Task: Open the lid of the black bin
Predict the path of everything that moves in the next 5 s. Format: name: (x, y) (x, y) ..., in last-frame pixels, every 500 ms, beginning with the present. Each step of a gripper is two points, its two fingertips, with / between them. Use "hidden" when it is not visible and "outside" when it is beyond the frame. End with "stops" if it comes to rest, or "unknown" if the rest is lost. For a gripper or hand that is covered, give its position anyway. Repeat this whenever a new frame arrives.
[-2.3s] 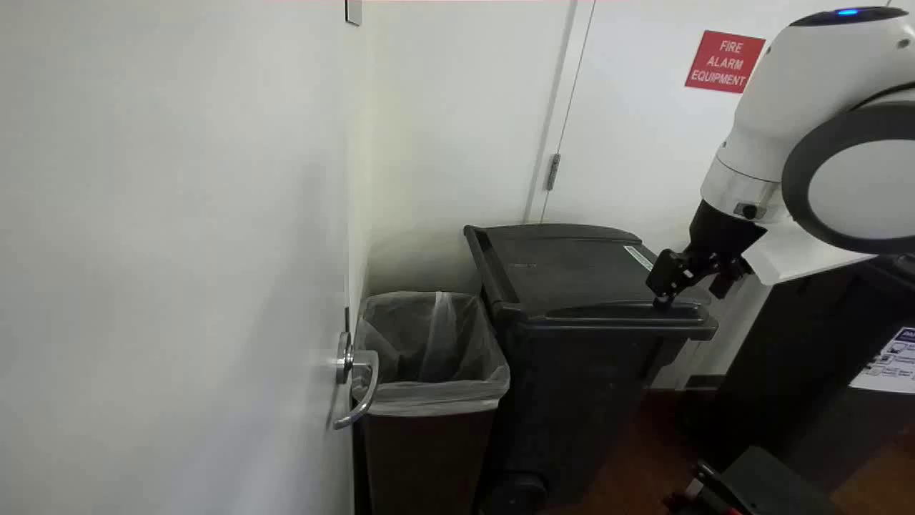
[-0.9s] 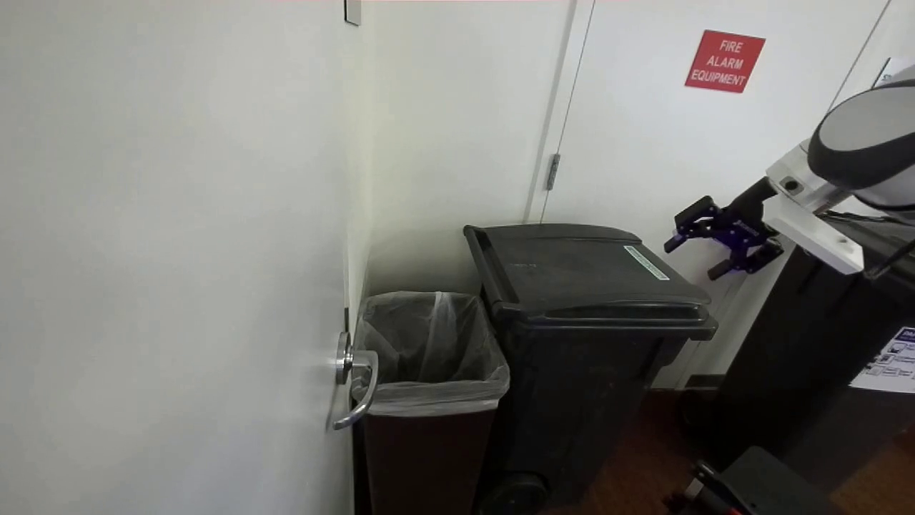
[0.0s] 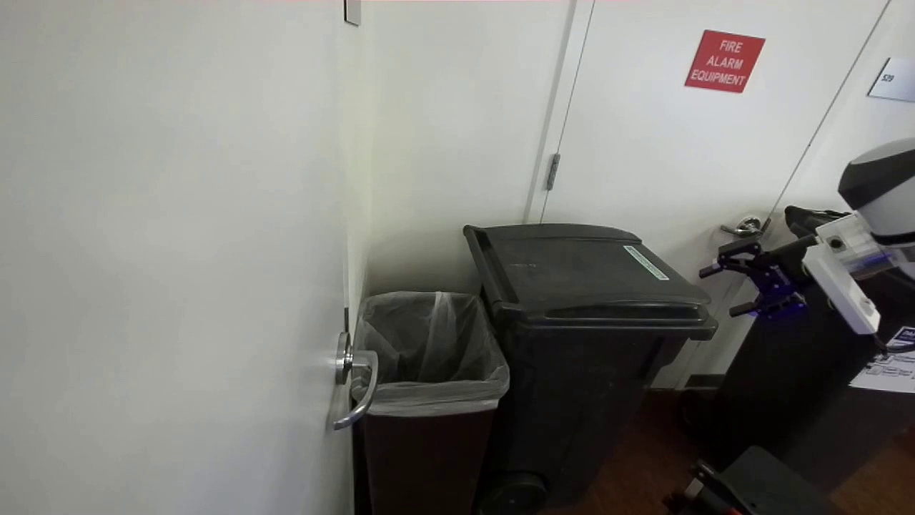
gripper: (731, 312)/(703, 277) (743, 309)/(719, 271) (765, 325)/(751, 283) (751, 320)/(739, 281) (739, 316)/(730, 278) (744, 309)/(733, 272) (728, 308)/(720, 272) (712, 315)/(706, 280) (728, 312)/(721, 277) (731, 317)/(723, 283) (685, 314)/(681, 280)

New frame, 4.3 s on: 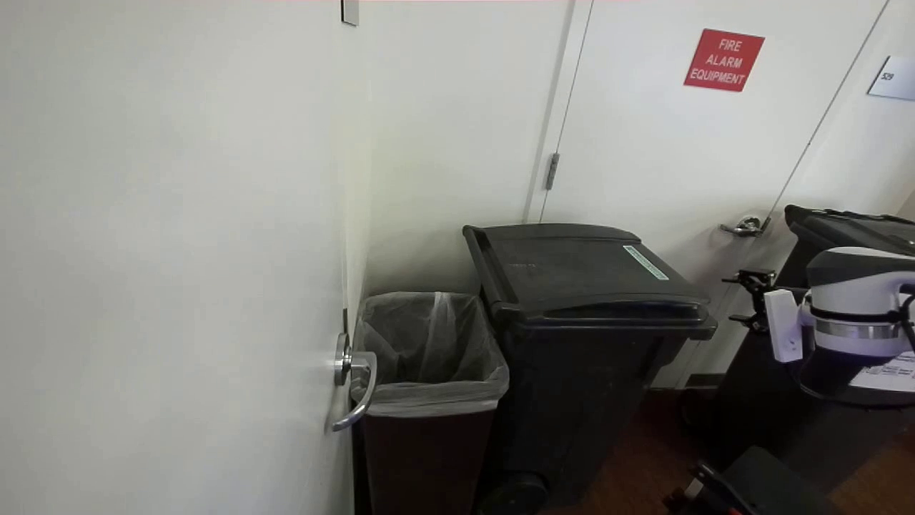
black bin lid: (580, 267) (580, 267) (580, 267) (580, 267) (580, 267) (583, 263) (590, 244) (590, 221) (586, 215) (582, 200) (574, 184)
gripper: (734, 316)/(726, 282) (712, 316)/(706, 282) (672, 310)/(668, 276) (669, 304)/(665, 274) (670, 298)/(668, 287) (676, 290)/(676, 283) (690, 240)/(690, 237) (682, 192)/(682, 190) (680, 187)/(680, 185) (674, 174)/(673, 172) (653, 146)/(652, 144)

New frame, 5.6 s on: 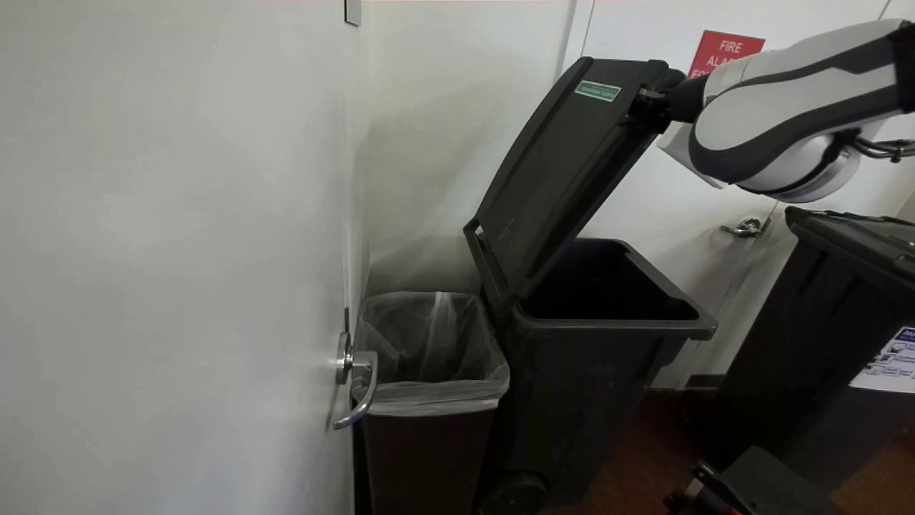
black bin lid: (563, 169) (557, 162) (555, 160) (543, 155) (521, 147) (502, 143) (486, 142) (471, 145) (454, 152) (443, 158) (436, 164)
gripper: (626, 121)/(624, 120) (613, 114)/(611, 113) (611, 112)/(609, 111) (592, 103)/(590, 102) (551, 91)/(549, 91) (511, 89)/(509, 89) (486, 90)/(484, 90) (478, 91)/(475, 92) (433, 106)/(431, 106) (397, 122)/(395, 124) (404, 129)/(384, 144)

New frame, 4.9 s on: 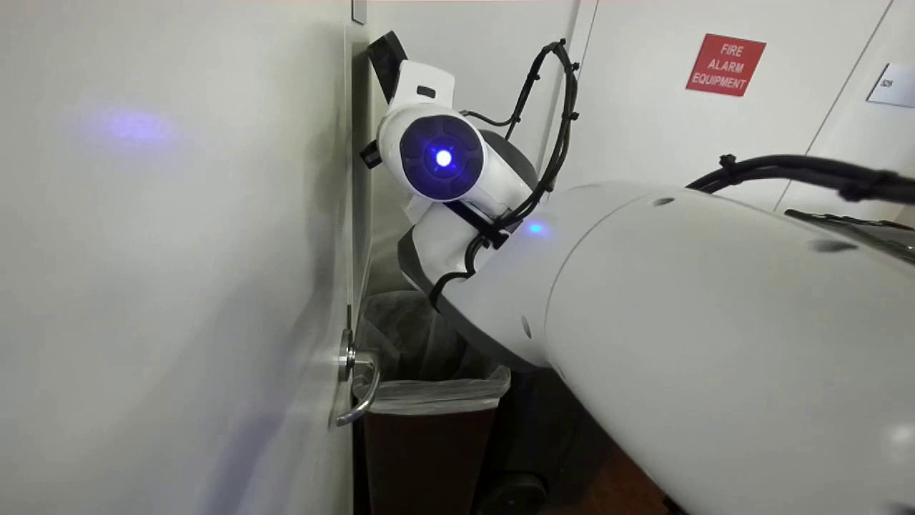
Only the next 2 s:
gripper: (402, 127)/(387, 137) (403, 127)/(366, 158) (410, 121)/(368, 160) (453, 123)/(410, 160) (503, 120)/(455, 144)

